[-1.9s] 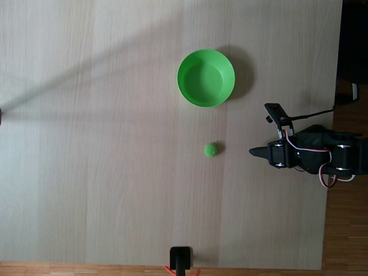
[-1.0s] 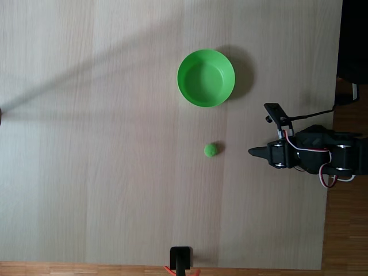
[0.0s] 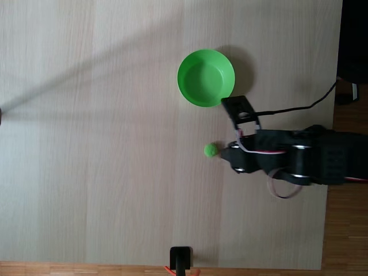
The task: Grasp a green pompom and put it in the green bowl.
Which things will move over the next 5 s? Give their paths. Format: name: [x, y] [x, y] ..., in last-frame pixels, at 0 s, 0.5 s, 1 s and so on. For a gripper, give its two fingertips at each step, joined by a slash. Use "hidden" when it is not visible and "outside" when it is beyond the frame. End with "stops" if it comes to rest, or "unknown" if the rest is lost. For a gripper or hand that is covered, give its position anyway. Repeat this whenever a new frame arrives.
green pompom: [211, 150] [211, 150] [211, 150] hidden hidden hidden hidden [208, 109] [215, 81] [206, 70] [200, 68]
gripper: [222, 149]/[220, 150] [222, 148]/[205, 152] [225, 147]/[206, 151] [220, 147]/[201, 151] [221, 147]/[202, 150] [217, 147]/[208, 148] [215, 147]/[213, 147] [204, 119]/[202, 119] [213, 71]/[211, 70] [215, 72]/[191, 67] [217, 94]/[205, 94]

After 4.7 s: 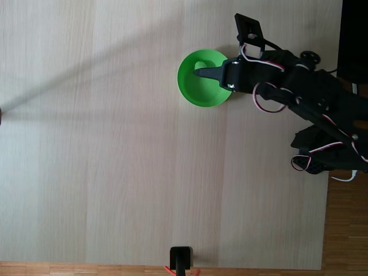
gripper: [216, 74]/[193, 69] [222, 116]/[221, 116] [239, 149]/[239, 149] [243, 153]/[243, 153] stops

